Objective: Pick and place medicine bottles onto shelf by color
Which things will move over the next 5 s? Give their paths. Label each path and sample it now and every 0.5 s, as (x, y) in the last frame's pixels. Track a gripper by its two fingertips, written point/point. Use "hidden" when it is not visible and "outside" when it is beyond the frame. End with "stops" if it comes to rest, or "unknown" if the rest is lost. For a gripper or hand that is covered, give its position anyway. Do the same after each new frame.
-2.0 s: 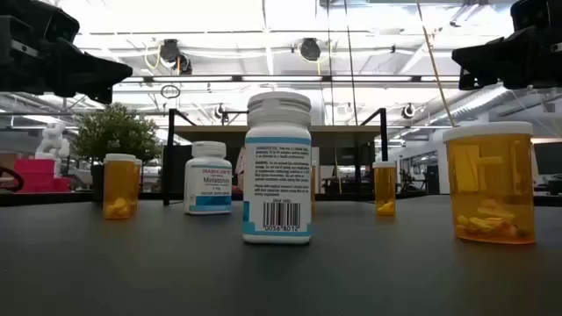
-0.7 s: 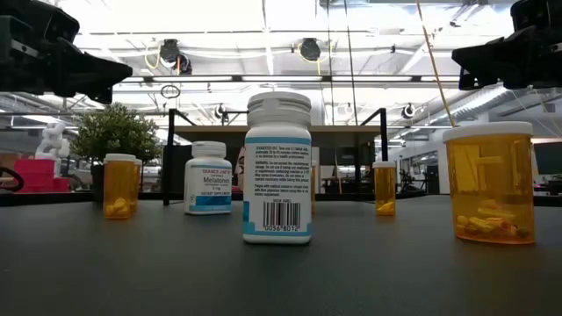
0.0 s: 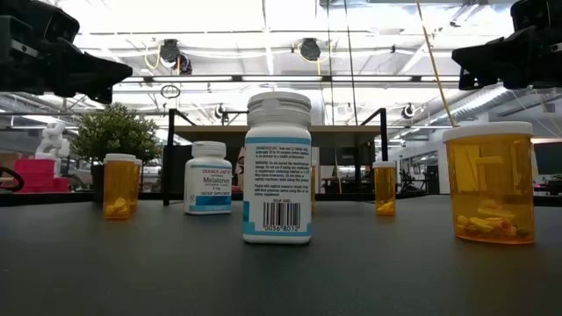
left gripper: (132, 71)/(128, 70) (132, 71)/(128, 70) (132, 71)/(128, 70) (132, 71)/(128, 70) (132, 71)/(128, 70) (132, 71)/(128, 70) (132, 71)/(128, 70) (132, 72)/(129, 71) (133, 72)/(129, 71) (136, 75)/(132, 74) (134, 50)/(131, 49)
right gripper: (452, 55)/(456, 54) (452, 55)/(456, 54) (452, 55)/(456, 54) (452, 55)/(456, 54) (452, 55)/(456, 54) (451, 55)/(454, 54) (449, 48)/(452, 47) (449, 31)/(452, 30) (449, 14)/(452, 13) outside outside

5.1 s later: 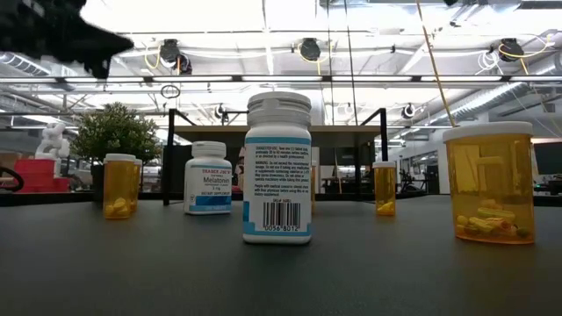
right gripper: outside outside (396, 32)/(394, 30) (393, 43)/(390, 40) (409, 56)/(405, 46) (447, 80)/(441, 50) (468, 110)/(452, 74) (486, 143)/(457, 103) (492, 161)/(460, 116) (488, 158)/(458, 116) (492, 162)/(460, 122)

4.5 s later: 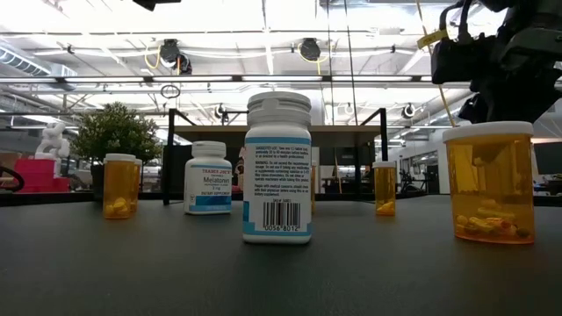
small amber pill bottle: (493, 188) (493, 188) (493, 188) (494, 187) (451, 142) (376, 74) (339, 54) (326, 60) (332, 95) (340, 111) (343, 116)
right gripper: (488, 158)/(458, 116) (492, 162)/(460, 122) (496, 167)/(461, 128) (497, 171)/(474, 155) (455, 126)/(441, 122) (380, 62)/(373, 56) (343, 47)/(338, 40) (330, 55)/(324, 50) (335, 90)/(328, 86) (345, 106)/(336, 103) (349, 110)/(338, 108)

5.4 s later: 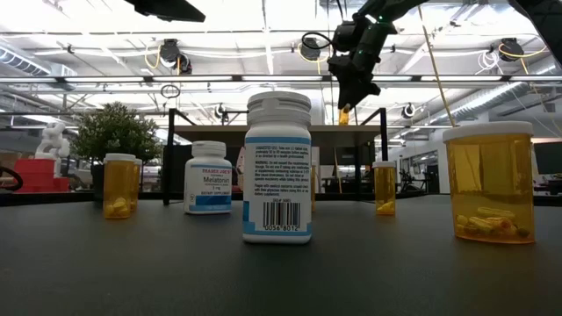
left gripper: (203, 19)/(205, 18) (203, 18)/(205, 17) (203, 18)/(205, 17) (203, 18)/(205, 17) (203, 18)/(205, 17) (203, 18)/(205, 17) (200, 24)/(202, 22) (183, 54)/(186, 52) (155, 87)/(163, 86) (104, 125)/(126, 128) (103, 133)/(125, 138)
right gripper: (349, 111)/(339, 108) (348, 120)/(337, 118) (348, 120)/(334, 120) (348, 106)/(334, 104) (346, 70)/(338, 62) (364, 38)/(359, 24) (373, 57)/(371, 44) (375, 78)/(377, 67) (384, 73)/(388, 61) (385, 69)/(392, 54) (385, 69)/(392, 54)

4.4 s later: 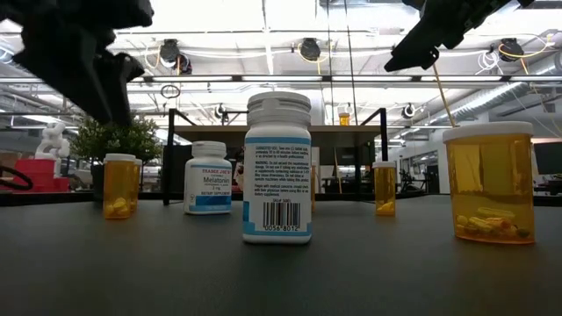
slim amber pill bottle: (119, 186) (117, 186) (115, 186) (113, 186) (114, 186) (114, 186) (113, 186) (126, 126) (181, 52) (226, 40) (265, 44)
left gripper: (104, 124)/(126, 126) (104, 132)/(125, 136) (103, 139)/(124, 145) (102, 148)/(123, 154) (105, 158)/(125, 160) (108, 168)/(127, 166) (109, 176)/(126, 171) (121, 112)/(137, 113) (175, 40)/(189, 42) (221, 31)/(230, 31) (263, 38)/(267, 34)
right gripper: (385, 69)/(392, 54) (385, 69)/(392, 54) (385, 69)/(392, 54) (385, 69)/(392, 54) (385, 69)/(391, 54) (385, 69)/(391, 54) (385, 68)/(391, 54) (385, 68)/(391, 54) (377, 61)/(383, 46) (337, 49)/(341, 35) (291, 37)/(292, 23)

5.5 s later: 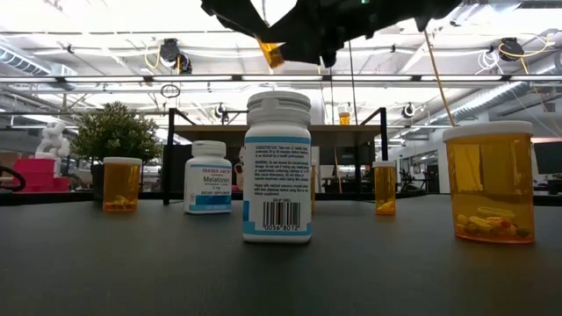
slim amber pill bottle: (269, 46) (270, 43) (270, 42) (277, 39) (294, 22) (313, 1) hidden hidden hidden (307, 6) (307, 7)
left gripper: (265, 39)/(270, 36) (267, 38)/(272, 33) (267, 37)/(272, 32) (259, 21)/(262, 12) (265, 10)/(265, 0) (295, 9)/(287, 0) (325, 10)/(306, 0) (329, 5)/(311, 0) (329, 4)/(315, 0) stops
right gripper: (258, 38)/(280, 49) (261, 46)/(277, 53) (262, 47)/(272, 50) (269, 43)/(279, 46) (286, 25)/(295, 28) (307, 1)/(314, 3) (307, 0)/(314, 0) (307, 0)/(314, 0) (307, 0)/(314, 0) (311, 0)/(315, 3) (324, 7)/(329, 2)

